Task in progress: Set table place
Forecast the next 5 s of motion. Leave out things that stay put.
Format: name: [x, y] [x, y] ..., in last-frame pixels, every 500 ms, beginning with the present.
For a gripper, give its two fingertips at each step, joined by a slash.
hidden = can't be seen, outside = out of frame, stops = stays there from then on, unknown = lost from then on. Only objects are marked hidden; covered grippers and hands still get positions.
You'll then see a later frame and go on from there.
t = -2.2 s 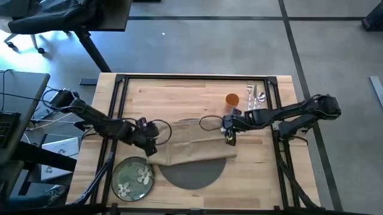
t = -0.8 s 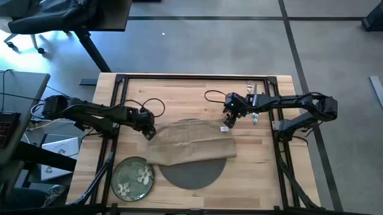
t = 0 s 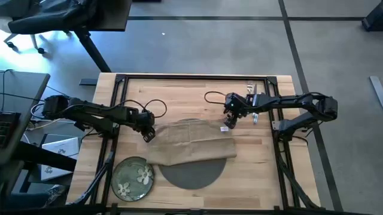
beige cloth napkin: [191, 142] [191, 142] [191, 141] [190, 141] [189, 140] [192, 137] [196, 134] [198, 134] [201, 134] stops
round gray placemat: [192, 153] [192, 153] [192, 153] [191, 153] [190, 152] [193, 150] [197, 147] [199, 147] [201, 148] [202, 148] [204, 149]
left gripper: [150, 136]/[148, 126] [151, 131]/[151, 127] [151, 130]/[151, 128] [150, 131]/[150, 128] [149, 131]/[149, 129] [150, 134]/[149, 127] [151, 140]/[150, 128] [153, 150]/[153, 137] [155, 152]/[155, 140] [161, 141]/[159, 129] [158, 143]/[157, 132]
right gripper: [228, 124]/[230, 112] [228, 127]/[231, 116] [227, 127]/[231, 119] [225, 126]/[228, 120] [224, 125]/[225, 121] [224, 124]/[226, 119] [227, 129]/[230, 118] [235, 145]/[236, 132] [238, 147]/[239, 134] [232, 138]/[236, 126] [236, 140]/[239, 129]

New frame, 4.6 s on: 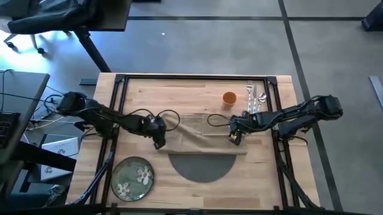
left gripper: [161, 140]/[160, 129] [157, 143]/[157, 133] [165, 136]/[163, 125] [163, 134]/[161, 124] [160, 139]/[160, 128] [158, 150]/[160, 138] [158, 156]/[160, 145] [159, 159]/[160, 147] [156, 161]/[157, 149] [158, 160]/[158, 151] [159, 159]/[159, 153]
right gripper: [233, 138]/[237, 127] [236, 140]/[240, 130] [230, 139]/[233, 128] [235, 139]/[237, 128] [237, 144]/[236, 132] [240, 153]/[239, 140] [242, 157]/[242, 145] [242, 159]/[241, 147] [245, 161]/[243, 148] stops

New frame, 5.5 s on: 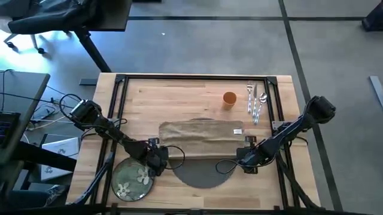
beige cloth napkin: [202, 140] [199, 157] [200, 152] [199, 150] [198, 149] stops
round gray placemat: [202, 153] [200, 171] stops
left gripper: [159, 157]/[159, 155] [157, 173]/[157, 170] [158, 154]/[158, 152] [159, 145]/[159, 143] [160, 144]/[159, 142] [160, 144]/[159, 141] [160, 143]/[159, 140] [160, 146]/[159, 138] [159, 148]/[158, 136] [164, 150]/[164, 137] [179, 149]/[179, 136]
right gripper: [245, 155]/[245, 153] [247, 170]/[247, 167] [242, 154]/[242, 152] [238, 145]/[239, 142] [236, 141]/[237, 139] [235, 140]/[236, 138] [234, 139]/[234, 137] [233, 144]/[235, 135] [235, 146]/[238, 134] [236, 148]/[241, 136] [237, 149]/[243, 139]

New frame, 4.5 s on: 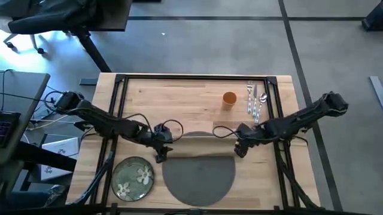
beige cloth napkin: [196, 147] [196, 147] [196, 147] [197, 146] [198, 146] [197, 145] [191, 143] [185, 144] [182, 144] stops
left gripper: [164, 150]/[164, 137] [179, 149]/[179, 136] [187, 149]/[187, 136] [189, 149]/[189, 137] [191, 150]/[191, 138] [191, 150]/[191, 138] [180, 147]/[180, 134] [174, 150]/[173, 138] [169, 151]/[169, 139] [164, 150]/[162, 138] [159, 149]/[156, 136]
right gripper: [236, 148]/[241, 136] [237, 149]/[243, 139] [237, 149]/[243, 141] [238, 146]/[241, 142] [236, 142]/[237, 140] [229, 135]/[230, 133] [216, 136]/[217, 134] [201, 137]/[202, 134] [189, 138]/[190, 135] [181, 140]/[182, 138] [173, 143]/[174, 140]

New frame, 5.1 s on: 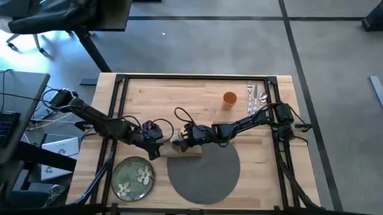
left gripper: [158, 149]/[154, 136] [158, 149]/[154, 136] [158, 149]/[155, 137] [161, 153]/[160, 141] [162, 152]/[162, 141] [162, 145]/[159, 134] [162, 142]/[159, 131] [165, 149]/[162, 138] [165, 157]/[163, 146] [167, 158]/[166, 145] [171, 155]/[171, 142]
right gripper: [172, 143]/[172, 141] [172, 146]/[174, 139] [176, 149]/[181, 139] [192, 151]/[194, 140] [199, 153]/[200, 140] [196, 154]/[197, 142] [200, 156]/[201, 144] [197, 155]/[198, 142] [197, 154]/[199, 142] [206, 156]/[208, 143] [218, 157]/[221, 143]

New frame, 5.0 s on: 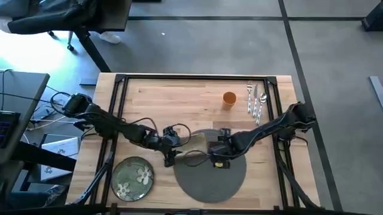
beige cloth napkin: [186, 145] [184, 145] [182, 144] [180, 142] [178, 141] [179, 138] [175, 138] [175, 139] [174, 145] [173, 149] [171, 148]
round gray placemat: [209, 165] [209, 163] [209, 161] [208, 158] [206, 154] [209, 153] [210, 156] stops
left gripper: [171, 155]/[171, 142] [177, 151]/[177, 138] [184, 147]/[183, 134] [183, 144]/[181, 132] [182, 142]/[178, 131] [178, 139]/[174, 128] [173, 140]/[168, 128] [162, 142]/[158, 132] [159, 153]/[158, 142] [167, 155]/[166, 142] [171, 154]/[170, 142]
right gripper: [218, 157]/[221, 143] [222, 158]/[226, 145] [226, 159]/[231, 147] [225, 159]/[230, 147] [223, 159]/[229, 147] [225, 161]/[231, 149] [226, 164]/[233, 151] stops

